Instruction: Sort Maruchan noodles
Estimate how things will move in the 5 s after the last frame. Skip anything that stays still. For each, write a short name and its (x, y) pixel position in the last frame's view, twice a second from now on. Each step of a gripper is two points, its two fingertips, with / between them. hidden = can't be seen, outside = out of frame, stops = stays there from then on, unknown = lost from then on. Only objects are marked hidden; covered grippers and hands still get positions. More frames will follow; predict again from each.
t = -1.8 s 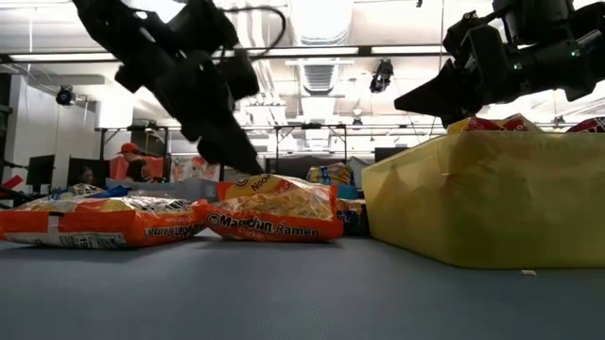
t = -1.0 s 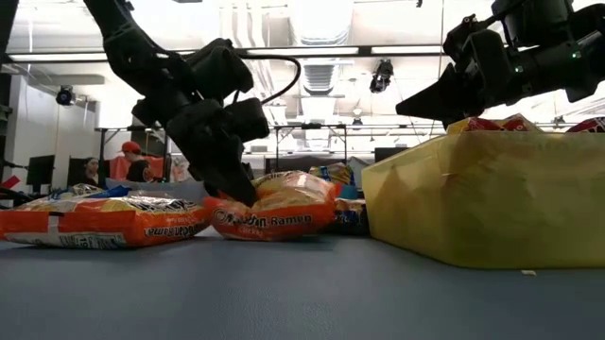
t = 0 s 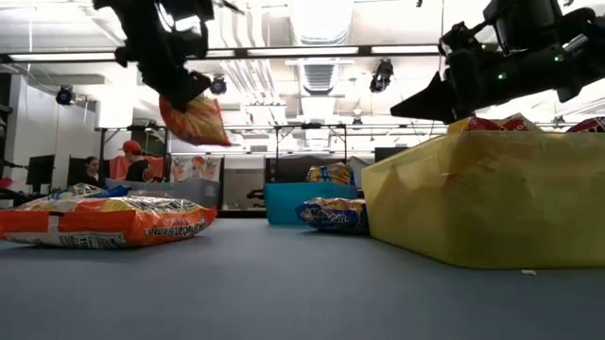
orange ramen packet: (194, 119) (185, 159) (186, 173) (188, 176) (193, 177) stops
robot's left gripper: (180, 109)/(181, 110) (171, 146)/(172, 147) (174, 162)/(175, 163) (174, 164)/(180, 171) (186, 160)/(193, 167) (189, 165)/(197, 171) (191, 169)/(198, 175) (188, 136)/(190, 142) (164, 131)/(163, 131) (169, 163)/(169, 163) (175, 180)/(175, 180)
robot's right gripper: (391, 112)/(391, 112) (391, 116)/(391, 116) (391, 116)/(391, 116) (391, 116)/(391, 116) (391, 116)/(391, 116) (391, 116)/(391, 116) (391, 116)/(391, 116) (392, 120)/(392, 120) (396, 131)/(396, 131) stops

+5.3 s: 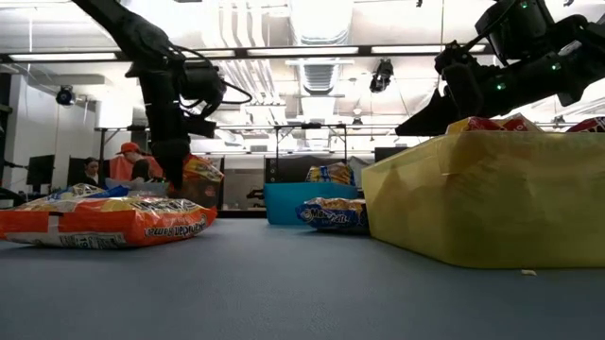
blue ramen packet: (340, 215) (340, 215) (340, 215) (340, 215) (340, 215) (340, 215) (340, 215) (340, 215) (340, 215) (341, 210) (348, 200)
robot's left gripper: (178, 188)/(178, 188) (196, 144)/(196, 144) (201, 160)/(201, 160) (203, 153)/(203, 153) (218, 107)/(218, 107) (267, 80)/(267, 80) (304, 141)/(304, 141) (321, 186)/(321, 186) (324, 204)/(324, 204) (305, 231)/(305, 231) (302, 235)/(302, 235)
robot's right gripper: (396, 132)/(396, 132) (396, 132)/(396, 132) (396, 132)/(396, 132) (396, 132)/(396, 132) (396, 132)/(396, 133) (381, 109)/(381, 109) (401, 139)/(401, 139) (395, 183)/(396, 183) (378, 182)/(392, 196) (367, 178)/(386, 200) (346, 197)/(363, 220)

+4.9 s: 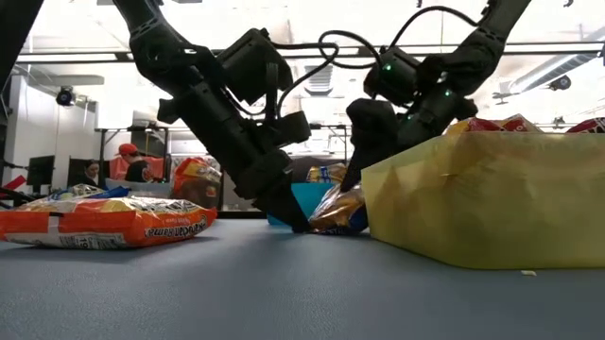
blue ramen packet: (348, 206) (347, 175) (347, 145) (337, 130) (317, 145) (323, 179) (325, 186) (327, 193) stops
robot's left gripper: (302, 235)/(302, 235) (303, 221)/(303, 221) (302, 130)/(302, 130) (279, 59)/(279, 59) (257, 55)/(257, 55) (254, 64)/(254, 64) (254, 64)/(254, 64) (254, 64)/(254, 64) (256, 72)/(256, 72) (254, 80)/(254, 80) (252, 86)/(252, 86)
robot's right gripper: (346, 192)/(364, 218) (349, 185)/(356, 195) (344, 137)/(349, 150) (335, 111)/(341, 120) (313, 137)/(317, 140) (319, 173)/(323, 174) (319, 181)/(325, 181) (325, 163)/(332, 162) (325, 152)/(328, 152) (335, 139)/(335, 139) (365, 135)/(365, 135)

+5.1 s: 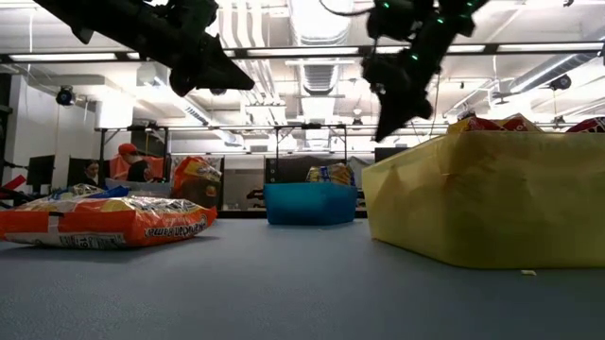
robot's left gripper: (252, 86)/(252, 86) (252, 86)/(252, 86) (252, 85)/(252, 85) (253, 83)/(253, 83) (256, 77)/(256, 77) (298, 65)/(298, 65) (362, 111)/(362, 111) (392, 170)/(392, 170) (387, 199)/(387, 199) (380, 205)/(380, 205) (379, 206)/(379, 206)
robot's right gripper: (376, 140)/(376, 140) (448, 186)/(448, 186) (446, 192)/(446, 192) (401, 182)/(401, 182) (403, 165)/(403, 165) (424, 173)/(424, 173) (436, 169)/(436, 169) (436, 176)/(436, 176) (440, 178)/(454, 189) (446, 188)/(471, 205) (444, 191)/(467, 215)

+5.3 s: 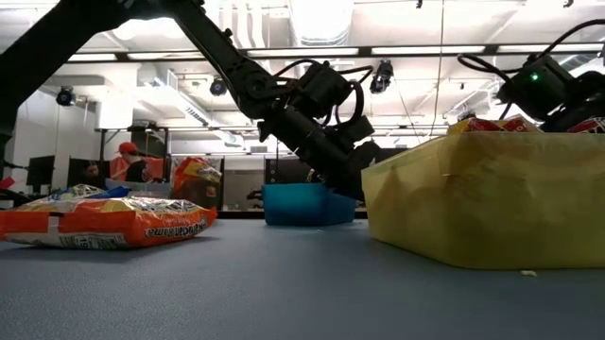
red ramen packet: hidden hidden hidden (395, 211) (395, 208) (393, 187) (388, 119) (404, 86) (436, 108) (454, 127) (453, 133)
robot's left gripper: (379, 207)/(379, 207) (379, 207)/(379, 207) (379, 208)/(379, 208) (381, 206)/(381, 206) (384, 194)/(384, 194) (369, 119)/(369, 119) (327, 65)/(327, 65) (320, 63)/(320, 63) stops
robot's right gripper: (442, 190)/(465, 215) (423, 193)/(444, 216) (404, 204)/(422, 222) (408, 199)/(419, 213) (410, 200)/(418, 210) (406, 178)/(413, 189) (390, 98)/(391, 114) (404, 79)/(406, 93) (432, 91)/(446, 109) (439, 125)/(457, 139) (438, 119)/(465, 139)

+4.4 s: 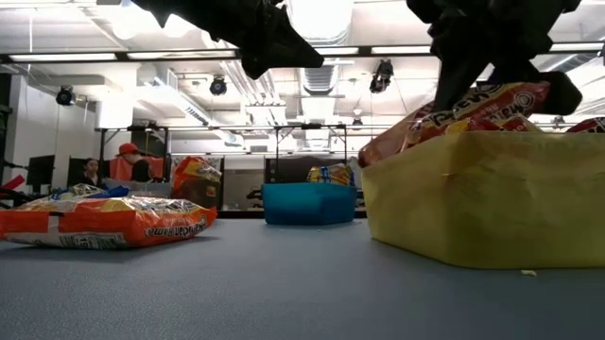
red ramen packet: (454, 126) (453, 132) (456, 138) (456, 142) (448, 147) (442, 151) (441, 151) (438, 153) (437, 154) stops
robot's left gripper: (320, 62)/(320, 62) (320, 60)/(320, 60) (325, 59)/(325, 59) (354, 90)/(354, 90) (377, 120)/(377, 120) (384, 110)/(384, 110) (364, 27)/(364, 27) (358, 18)/(358, 18) stops
robot's right gripper: (442, 122)/(460, 137) (436, 124)/(461, 141) (467, 87)/(488, 103) (485, 133)/(485, 133) (466, 134)/(466, 134) (458, 113)/(458, 113) (405, 104)/(405, 104) (423, 153)/(423, 153) (409, 106)/(409, 106) (410, 152)/(410, 152) (408, 115)/(408, 115)

